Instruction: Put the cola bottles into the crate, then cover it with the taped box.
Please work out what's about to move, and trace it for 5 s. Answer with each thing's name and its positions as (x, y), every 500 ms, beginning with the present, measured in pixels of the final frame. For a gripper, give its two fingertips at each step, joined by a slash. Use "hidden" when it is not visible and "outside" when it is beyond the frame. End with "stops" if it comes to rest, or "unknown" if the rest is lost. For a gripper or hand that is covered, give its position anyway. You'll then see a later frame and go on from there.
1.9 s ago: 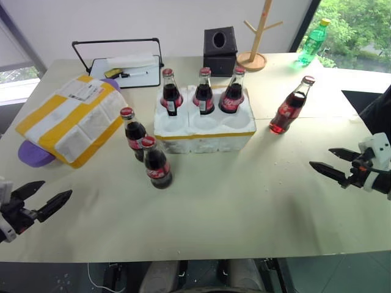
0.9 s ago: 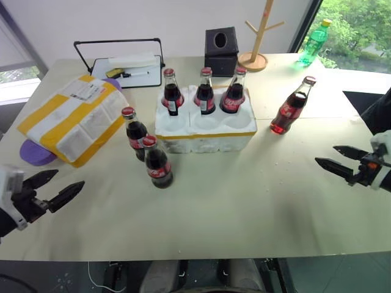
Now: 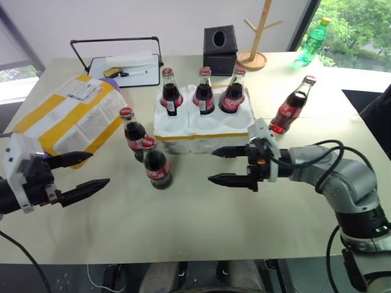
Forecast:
glass cola bottle: (157, 164) (155, 164) (151, 165) (151, 163) (170, 146) (198, 100) (199, 107) (199, 111) (199, 111) (197, 110) (194, 110)
glass cola bottle: (136, 136) (134, 136) (131, 136) (131, 136) (130, 136) (129, 137) (129, 137) (129, 137) (129, 137) (127, 137) (125, 138)
glass cola bottle: (291, 107) (289, 106) (283, 105) (283, 105) (283, 105) (282, 104) (282, 104) (282, 104) (282, 104) (281, 103) (278, 103)
yellow-taped foam box: (71, 121) (69, 121) (65, 123) (65, 123) (65, 122) (63, 123) (62, 123) (62, 123) (62, 123) (61, 124) (57, 126)
left gripper: (93, 154)/(111, 179) (92, 155)/(109, 179) (94, 156)/(111, 181) (95, 152)/(112, 177) (101, 149)/(117, 174) (103, 147)/(119, 172) (102, 146)/(118, 172) (82, 148)/(102, 172) (66, 148)/(89, 171) (63, 151)/(86, 172) (62, 151)/(85, 171)
right gripper: (211, 153)/(208, 178) (173, 151)/(168, 177) (155, 153)/(148, 180) (148, 153)/(144, 176) (164, 138)/(163, 155) (191, 94)/(189, 106) (191, 99)/(183, 115) (180, 94)/(173, 119) (144, 121)/(132, 146) (130, 127)/(116, 148) (124, 126)/(110, 146)

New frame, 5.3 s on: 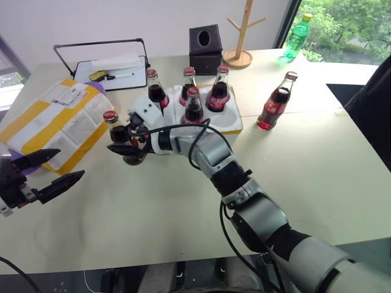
glass cola bottle: (123, 139) (124, 138) (127, 137) (136, 121) (146, 106) (150, 99) (150, 101) (147, 100) (147, 104) (151, 110) (155, 114)
left gripper: (61, 150)/(85, 171) (61, 148)/(85, 169) (61, 145)/(86, 166) (65, 143)/(89, 164) (69, 141)/(91, 163) (73, 139)/(95, 161) (78, 137)/(100, 159) (84, 135)/(104, 158) (94, 131)/(112, 155) (106, 125)/(122, 151) (122, 124)/(135, 151)
right gripper: (121, 126)/(106, 146) (120, 128)/(109, 143) (122, 125)/(114, 138) (131, 108)/(124, 121) (140, 91)/(134, 104) (144, 86)/(137, 99) (146, 91)/(138, 104) (143, 90)/(135, 103) (150, 77)/(142, 87) (168, 56)/(160, 62) (209, 61)/(197, 66)

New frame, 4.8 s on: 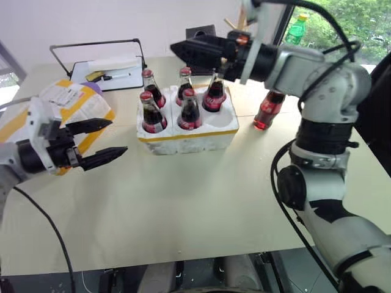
glass cola bottle: (272, 103) (276, 103) (278, 103) (278, 103) (278, 103) (284, 98) (279, 87) (247, 78) (233, 96) (228, 109) (227, 109)
left gripper: (113, 122)/(128, 148) (135, 126)/(144, 155) (152, 129)/(158, 161) (154, 131)/(162, 163) (155, 132)/(164, 164) (152, 131)/(161, 162) (149, 129)/(159, 160) (146, 125)/(156, 154) (144, 126)/(155, 156) (141, 129)/(153, 158) (70, 136)/(96, 163)
right gripper: (178, 44)/(170, 47) (256, 87)/(237, 94) (299, 112)/(275, 120) (292, 106)/(268, 114) (285, 102)/(266, 110) (286, 99)/(270, 107) (279, 92)/(262, 101) (246, 87)/(230, 99) (233, 104)/(218, 116) (237, 107)/(218, 118) (254, 87)/(243, 106)

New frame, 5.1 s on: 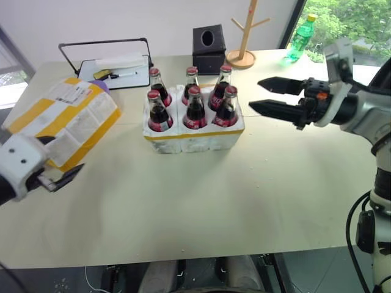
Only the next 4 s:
yellow-taped foam box: (64, 125) (68, 121) (67, 121) (62, 113) (54, 98) (120, 3) (203, 68) (204, 85) (202, 92)
left gripper: (56, 137)/(85, 164) (9, 165)/(29, 178) (26, 155)/(45, 170) (23, 136)/(36, 148) (9, 111)/(18, 120) (52, 18)/(60, 29) (135, 60)/(137, 74) (138, 81)/(141, 98) (114, 118)/(128, 143)
right gripper: (257, 83)/(249, 104) (240, 103)/(238, 132) (243, 106)/(239, 136) (249, 104)/(244, 133) (257, 101)/(249, 127) (262, 107)/(253, 131) (271, 107)/(259, 130) (272, 107)/(259, 128) (273, 114)/(261, 135)

